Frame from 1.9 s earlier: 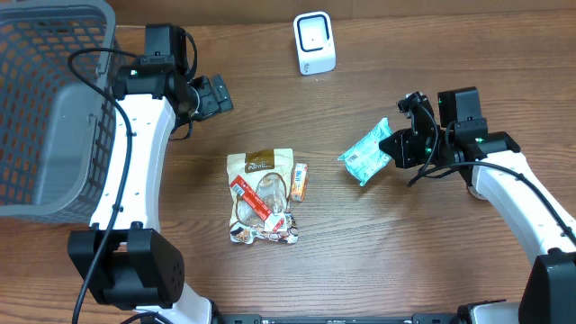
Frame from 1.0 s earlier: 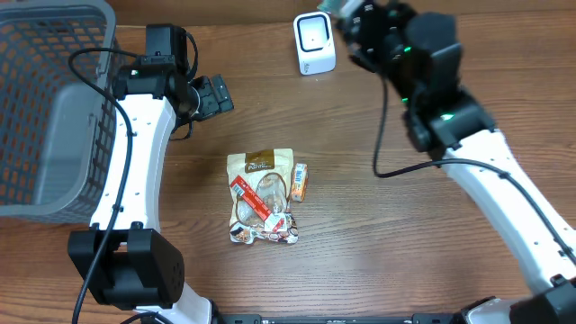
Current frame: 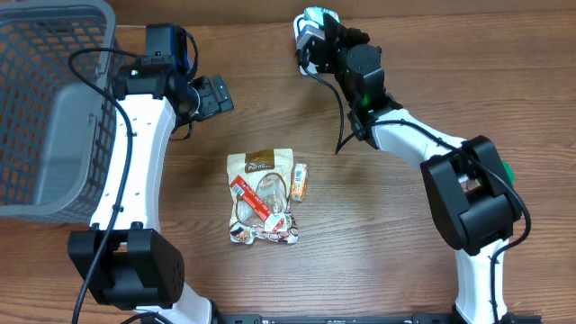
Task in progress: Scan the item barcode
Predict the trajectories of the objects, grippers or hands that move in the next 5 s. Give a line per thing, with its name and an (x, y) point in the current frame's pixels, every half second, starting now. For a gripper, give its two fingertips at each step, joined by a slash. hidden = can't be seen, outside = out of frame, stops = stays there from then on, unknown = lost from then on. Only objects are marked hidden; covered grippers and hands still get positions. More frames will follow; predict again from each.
teal packet: (319, 18) (313, 18) (312, 22) (313, 30) (311, 27) (324, 36) (369, 103) (403, 180) (401, 189) stops
robot's right gripper: (327, 18)/(328, 16) (320, 16)/(321, 14) (318, 23)/(319, 22) (317, 31)/(317, 29) (316, 25)/(317, 24) (330, 6)/(332, 4) (393, 128)/(395, 127) (414, 175)/(424, 170) (412, 161)/(430, 157) (407, 174)/(418, 177) (406, 177)/(420, 180)

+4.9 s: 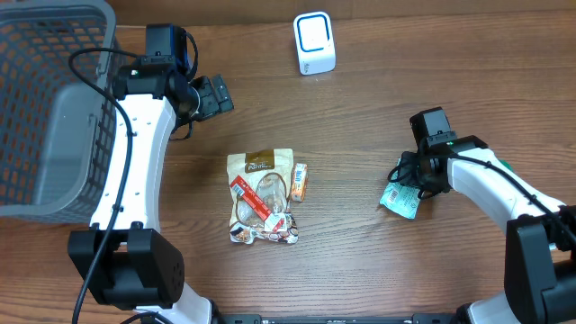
teal packet: (402, 190) (406, 189) (409, 188) (413, 187) (423, 183) (425, 183) (433, 178) (437, 177) stops
robot's right gripper: (407, 177)/(419, 180) (401, 163)/(421, 166) (380, 194)/(399, 197) (404, 195)/(422, 197) (415, 190)/(433, 191) (408, 188)/(426, 189) (428, 188)/(446, 188) (414, 178)/(426, 178) (410, 172)/(414, 171) (412, 169)/(415, 169) (419, 176)/(422, 176)

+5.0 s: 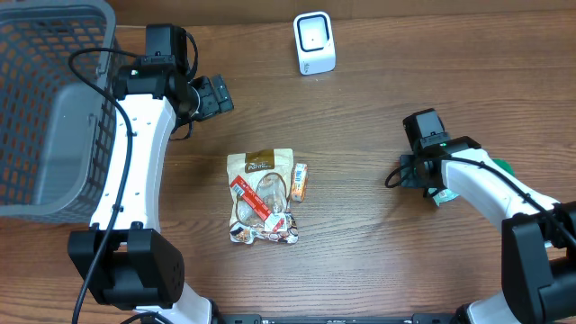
small orange pack: (299, 182) (299, 182) hidden hidden hidden (299, 182) hidden hidden hidden (349, 173) hidden
robot's right gripper: (419, 176)/(422, 176) (420, 173)/(425, 173) (339, 145)/(363, 148) (277, 183)/(310, 178) (288, 169)/(312, 167) (289, 175)/(309, 174) (296, 181)/(305, 180) (344, 168)/(348, 167) (366, 168)/(372, 167) (343, 172)/(361, 170) (356, 174)/(361, 174)

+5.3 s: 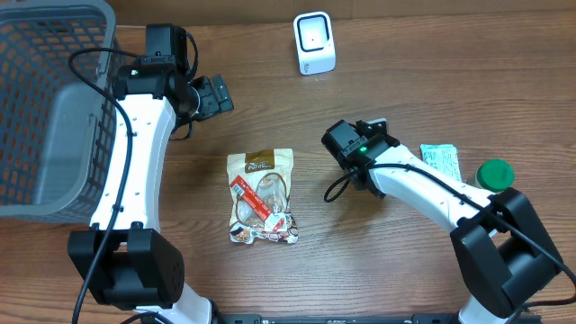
robot's right gripper: (390, 168)/(393, 168) (391, 165)/(394, 164) (381, 167)/(387, 165) (373, 168)/(379, 167) (367, 168)/(373, 167) (348, 175)/(364, 170) (349, 167)/(366, 162) (370, 160)/(384, 158) (352, 172)/(365, 169) (355, 172)/(366, 169) (361, 175)/(361, 175)

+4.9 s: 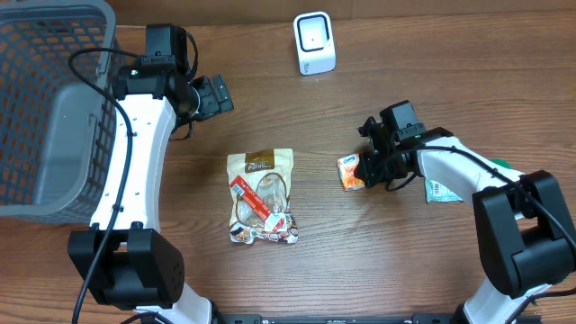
small orange pack: (351, 172) (358, 114) (365, 56) hidden hidden hidden (311, 14) (318, 18) (314, 20) hidden hidden
robot's right gripper: (359, 175)/(361, 174) (372, 136)/(372, 136) (380, 72)/(380, 72) (387, 11)/(387, 11) (355, 11)/(355, 11) (317, 19)/(317, 19) (317, 18)/(317, 18) (323, 21)/(323, 21) (323, 24)/(323, 24) (342, 30)/(342, 30) (437, 114)/(437, 114)

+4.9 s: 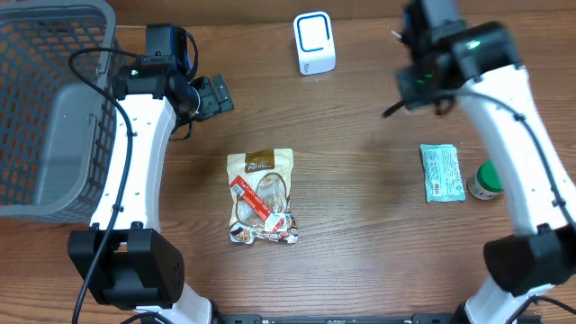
small orange pack: hidden (438, 162) (445, 176) stops
red stick sachet: (256, 203) (256, 203) (256, 203) (256, 203) (256, 203) (256, 203) (256, 203) (256, 203) (258, 202) (265, 185) (284, 162)
robot's right gripper: (423, 93)/(423, 93) (445, 159)/(447, 160) (443, 163)/(461, 163) (391, 132)/(407, 134) (292, 186)/(305, 179) (262, 217)/(274, 206) (267, 216)/(279, 205) (270, 221)/(280, 212) (273, 223)/(278, 219) (277, 208)/(278, 207) (293, 184)/(293, 184)

